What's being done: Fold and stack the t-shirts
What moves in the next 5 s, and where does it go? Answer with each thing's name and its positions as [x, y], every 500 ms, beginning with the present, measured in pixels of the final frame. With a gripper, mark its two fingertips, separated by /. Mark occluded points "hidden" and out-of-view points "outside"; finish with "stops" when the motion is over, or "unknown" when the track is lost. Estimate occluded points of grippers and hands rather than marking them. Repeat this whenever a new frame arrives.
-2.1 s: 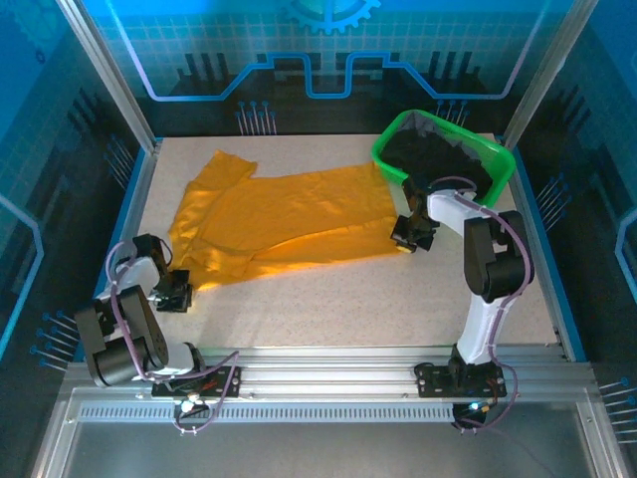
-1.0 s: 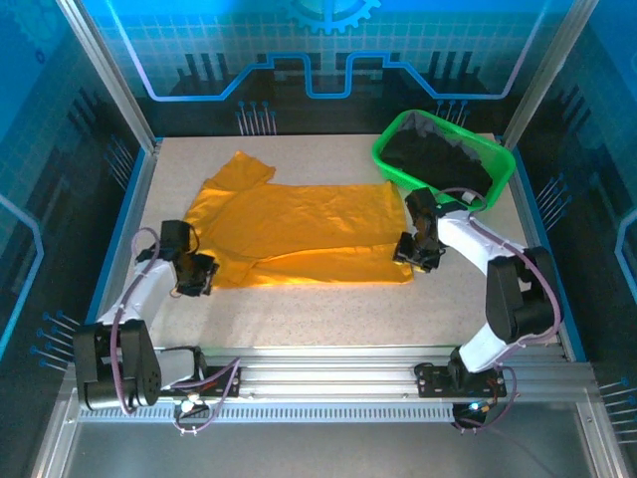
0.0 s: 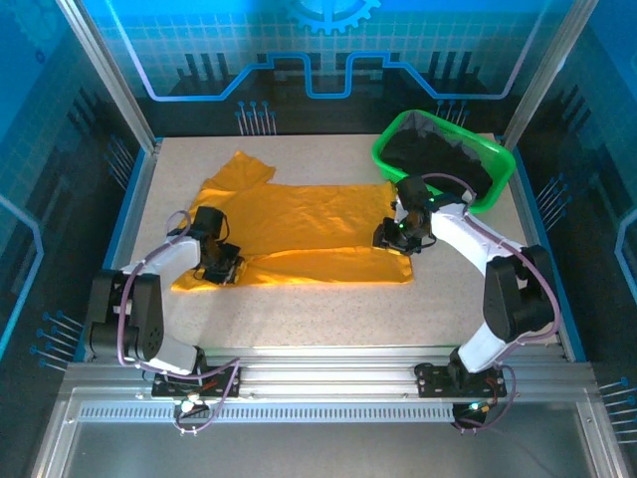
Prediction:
robot's left gripper: [237, 276]/[240, 269] [240, 246]/[240, 246] [238, 232]/[248, 220] [227, 263]/[233, 239] [217, 227]/[222, 207] [227, 203]/[234, 193] [250, 234]/[258, 232] [248, 234]/[257, 233] [253, 234]/[253, 234] [263, 225]/[263, 225] [253, 227]/[270, 227]
robot's right gripper: [376, 246]/[389, 250] [377, 246]/[388, 249] [376, 244]/[387, 247] [370, 242]/[381, 245] [370, 245]/[380, 248] [371, 246]/[380, 249] [349, 229]/[359, 233] stops

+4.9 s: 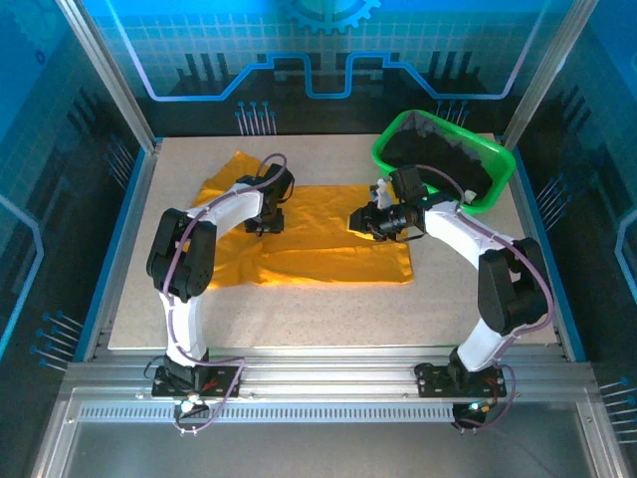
orange t-shirt: [284, 230] [284, 230] [279, 233] [272, 250] [264, 258] stops
robot's left gripper: [256, 229]/[269, 229] [202, 261]/[208, 255] [201, 284]/[204, 276] [181, 300]/[181, 292] [169, 313]/[168, 301] [204, 192]/[212, 180] [212, 175]/[222, 165] [220, 180]/[232, 172] [226, 189]/[226, 188] [229, 181]/[229, 181] [231, 187]/[232, 187]
robot's right gripper: [348, 229]/[356, 233] [372, 252]/[379, 254] [377, 268]/[387, 269] [366, 296]/[377, 296] [361, 291]/[374, 291] [357, 226]/[370, 229] [353, 215]/[366, 218] [357, 221]/[370, 224] [359, 220]/[371, 224] [374, 212]/[386, 218] [377, 203]/[388, 206]

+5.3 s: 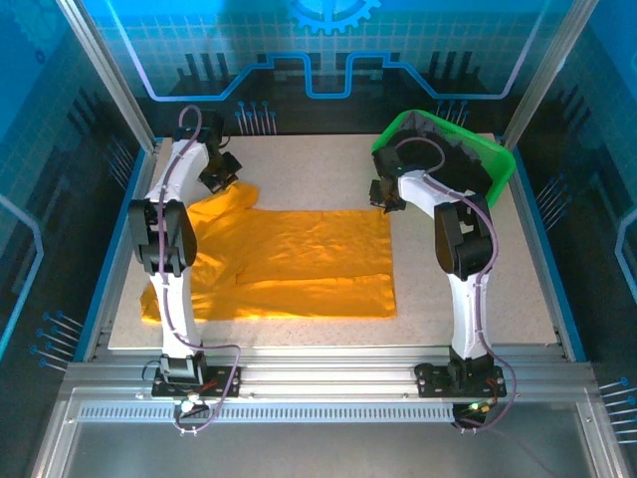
orange t-shirt: [263, 260] [263, 259] [263, 259] [263, 259] [263, 259] [264, 259] [271, 257] [275, 258] [279, 271] [281, 277] [282, 278]
green plastic basket with dark clothes: [444, 162] [444, 162] [458, 158] [467, 157] stops
robot's left gripper: [231, 185]/[231, 185] [230, 183]/[230, 183] [229, 182]/[229, 182] [229, 183]/[229, 183] [229, 183]/[229, 183] [228, 183]/[228, 183] [232, 180]/[232, 180] [229, 196]/[230, 196] [190, 250]/[190, 250] [176, 272]/[176, 272] [179, 288]/[179, 288]
robot's right gripper: [378, 201]/[387, 203] [382, 204]/[394, 205] [406, 180]/[417, 182] [390, 193]/[404, 195] [381, 210]/[392, 214] [383, 211]/[387, 212] [399, 207]/[399, 207] [397, 201]/[397, 201] [401, 234]/[402, 234] [405, 256]/[406, 256] [406, 269]/[411, 269]

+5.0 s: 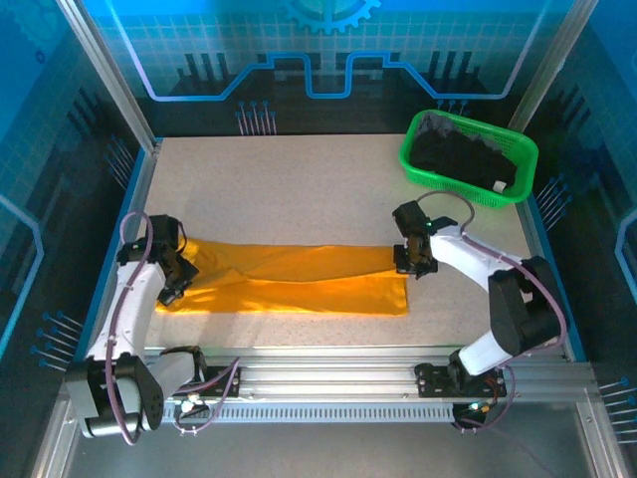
orange t-shirt: [282, 278] [282, 278] [293, 276] [317, 270] [327, 267] stops
robot's left gripper: [179, 288]/[179, 288] [175, 287]/[184, 277] [210, 269]/[215, 264] [256, 259]/[265, 251] [230, 292]/[240, 283] [233, 287]/[241, 278] [232, 293]/[241, 284] [238, 289]/[244, 284] [240, 282]/[242, 280] stops
robot's right gripper: [406, 268]/[411, 269] [397, 267]/[403, 269] [394, 260]/[401, 263] [429, 242]/[436, 245] [383, 233]/[394, 236] [364, 256]/[375, 259] [364, 258]/[374, 260] stops

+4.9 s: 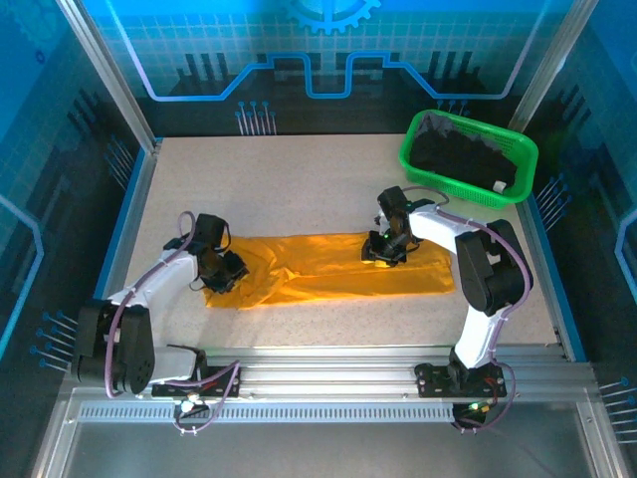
robot's left gripper: [239, 282]/[244, 277] [244, 280]/[244, 280] [230, 285]/[244, 273] [240, 274]/[247, 268] [244, 280]/[245, 280] [238, 263]/[238, 263] [235, 251]/[236, 251] [231, 256]/[231, 255] [227, 243]/[239, 236] [267, 247]/[278, 241] [273, 258]/[284, 253]
robot's right gripper: [365, 261]/[376, 264] [365, 261]/[375, 264] [365, 262]/[375, 265] [365, 261]/[376, 264] [364, 260]/[374, 263] [366, 261]/[376, 263] [366, 260]/[376, 263] [366, 260]/[376, 263] [365, 254]/[376, 256] [362, 245]/[373, 249] [364, 248]/[374, 251]

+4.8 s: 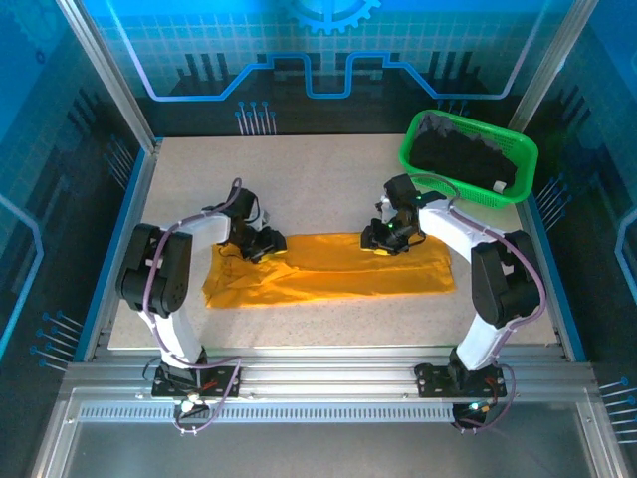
orange t-shirt: [327, 267] [327, 267] [327, 267] [327, 267] [327, 266] [325, 263] [324, 258] [323, 249] [322, 240] stops
robot's left gripper: [274, 257]/[284, 251] [277, 273]/[288, 269] [279, 296]/[289, 291] [266, 284]/[276, 278] [238, 277]/[244, 272] [238, 259]/[242, 254] [233, 246]/[240, 240] [259, 259]/[262, 255] [290, 183]/[296, 176] [315, 164]/[324, 152] [289, 268]/[300, 259]
robot's right gripper: [364, 248]/[375, 251] [363, 247]/[374, 250] [364, 250]/[374, 253] [363, 252]/[374, 255] [359, 258]/[366, 260] [374, 256]/[379, 257] [407, 247]/[411, 249] [419, 258]/[425, 259] [361, 304]/[369, 305] [337, 295]/[350, 300] [357, 310]/[371, 314]

